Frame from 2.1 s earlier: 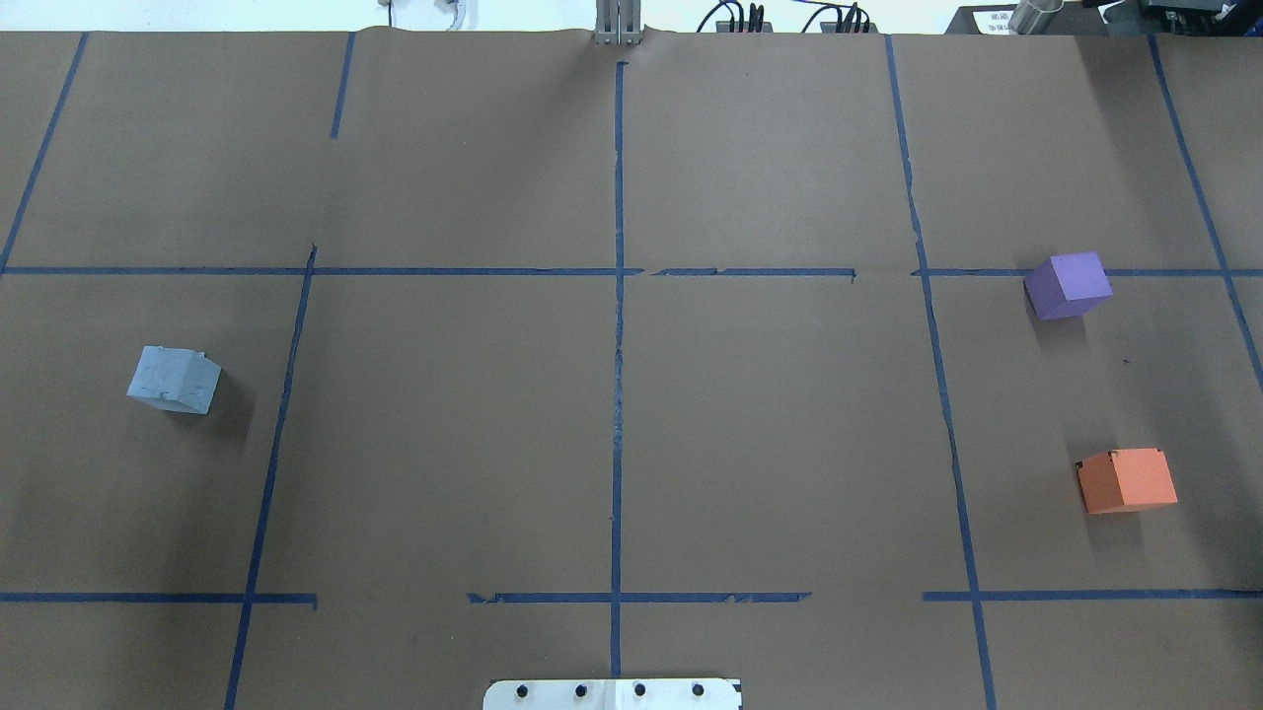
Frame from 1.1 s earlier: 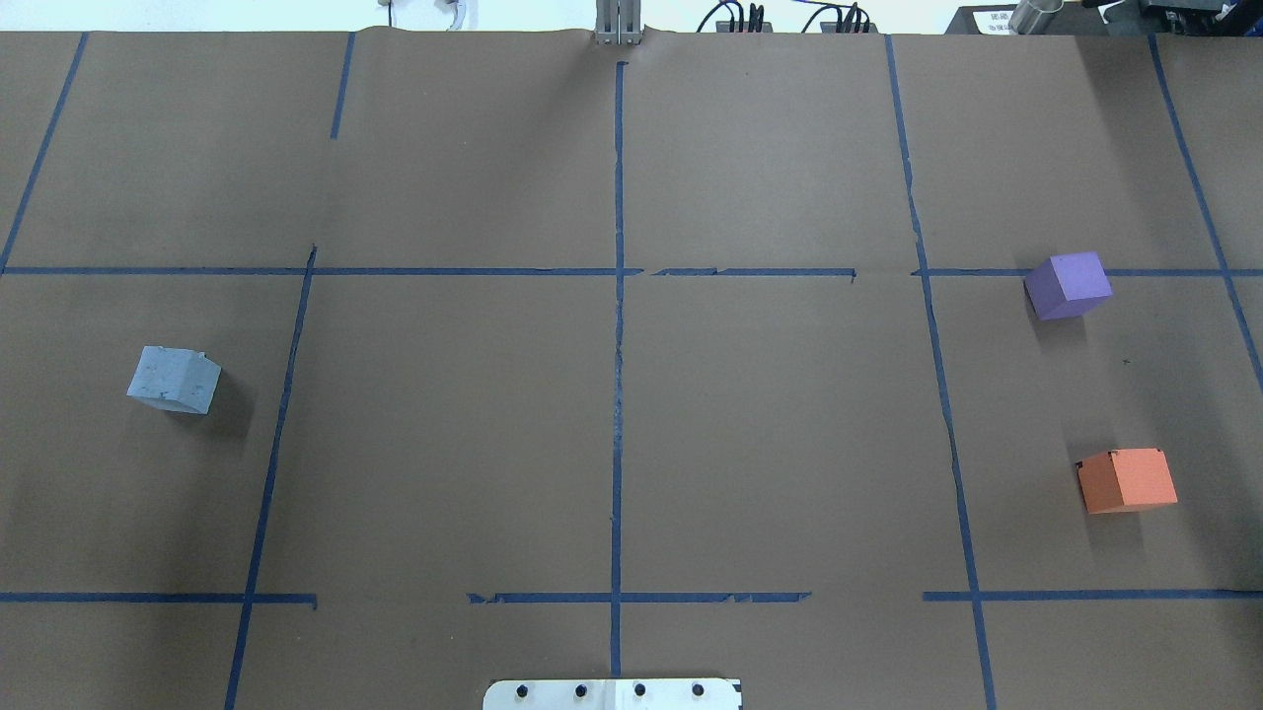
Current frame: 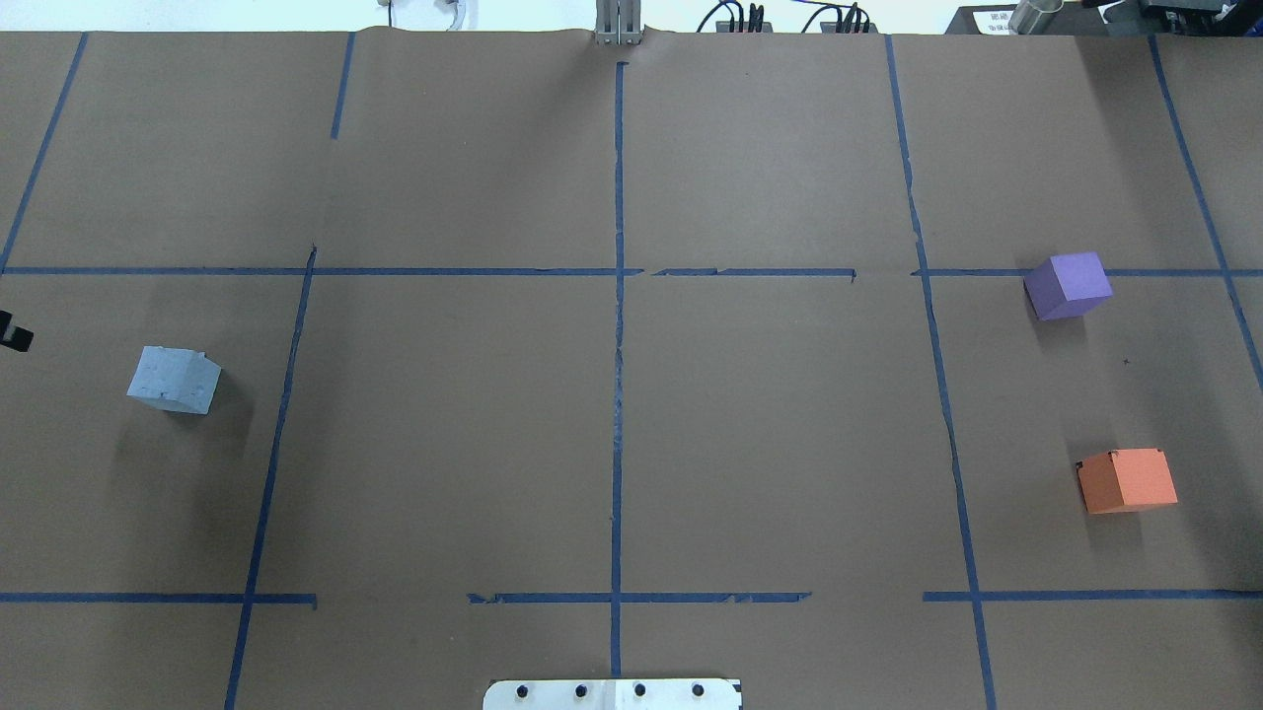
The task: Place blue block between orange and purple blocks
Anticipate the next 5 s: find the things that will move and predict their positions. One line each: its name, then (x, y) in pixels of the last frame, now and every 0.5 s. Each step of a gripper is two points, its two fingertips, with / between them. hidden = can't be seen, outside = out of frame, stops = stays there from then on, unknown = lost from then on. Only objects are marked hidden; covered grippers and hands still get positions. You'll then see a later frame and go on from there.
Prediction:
light blue block: (174, 379) (174, 379) (175, 380) (193, 377) (320, 366) (525, 351) (601, 363) (619, 373) stops
robot's left gripper: outside/(19, 343) (94, 365)/(164, 367) (147, 384)/(216, 388) (156, 390)/(223, 396) (274, 338)/(315, 342) (504, 348)/(546, 353) (596, 377)/(636, 381) (595, 375)/(651, 380) (542, 307)/(619, 309) (317, 273)/(394, 281) (193, 279)/(269, 291)
robot's right gripper: outside outside outside outside outside outside outside (1210, 318)/outside (951, 271)/(1027, 279) (707, 304)/(785, 318) (592, 326)/(669, 339)

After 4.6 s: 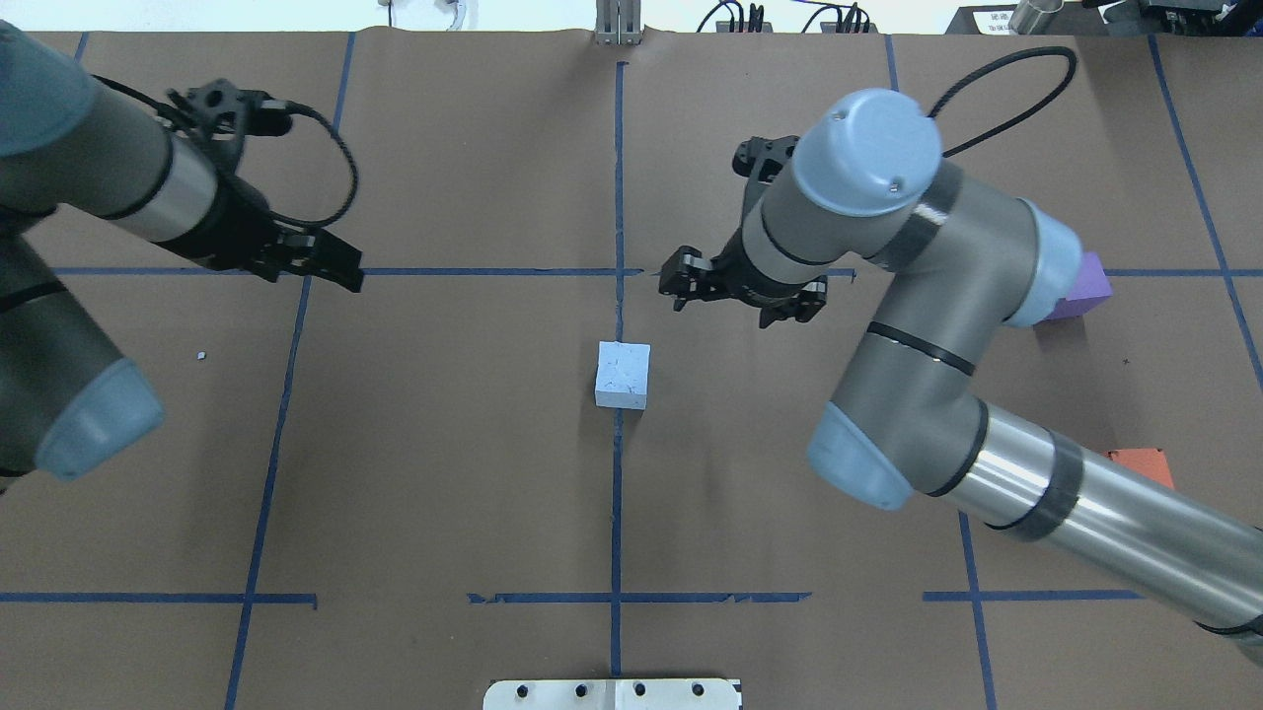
light blue block: (622, 375) (622, 375) (623, 375) (681, 365) (816, 341) (948, 326) (1062, 355) (1084, 372) stops
robot's left gripper: (284, 273)/(361, 282) (191, 279)/(266, 292) (188, 279)/(264, 291) stops
robot's right gripper: (682, 306)/(760, 321) (586, 330)/(663, 342) (591, 362)/(664, 365) (605, 380)/(661, 380) (703, 327)/(747, 332) (935, 328)/(980, 329) (1036, 357)/(1082, 358) (1060, 377)/(1105, 379) (1073, 387)/(1117, 387) (1070, 386)/(1117, 387) (1064, 371)/(1142, 372)

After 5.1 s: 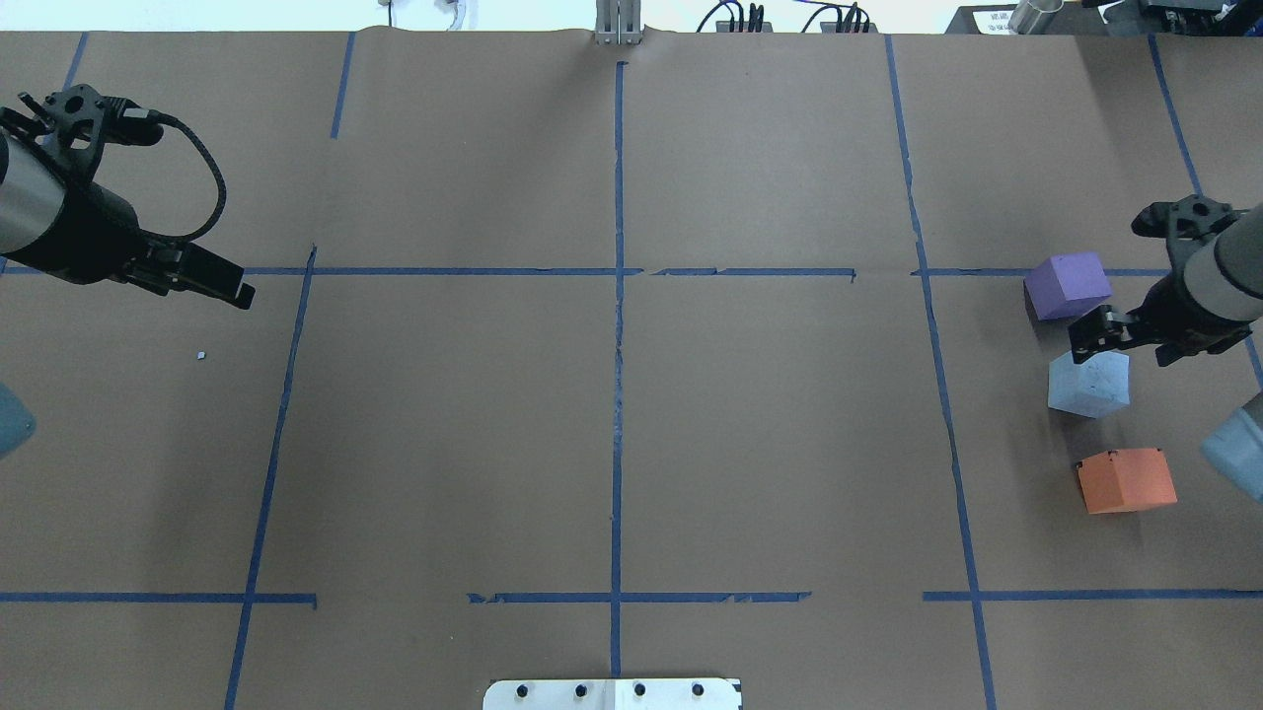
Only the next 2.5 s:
robot's left gripper: (172, 284)/(249, 297) (50, 280)/(124, 309) outside outside outside outside
robot's right gripper: (1077, 360)/(1156, 361) (1237, 328)/outside outside outside outside outside

